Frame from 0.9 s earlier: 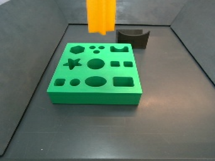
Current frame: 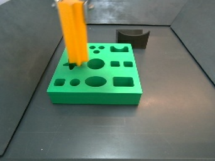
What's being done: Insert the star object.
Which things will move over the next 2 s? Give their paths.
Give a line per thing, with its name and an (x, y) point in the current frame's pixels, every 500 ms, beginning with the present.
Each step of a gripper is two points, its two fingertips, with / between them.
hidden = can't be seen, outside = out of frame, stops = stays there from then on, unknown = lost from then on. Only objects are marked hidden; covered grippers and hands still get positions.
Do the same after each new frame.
orange star peg: (74, 32) (68, 34) (66, 37) (69, 42) (70, 48)
robot gripper: (63, 22)/(85, 23) (58, 26)/(80, 27) (56, 29)/(78, 31) (61, 34)/(81, 37) (61, 42)/(81, 44)

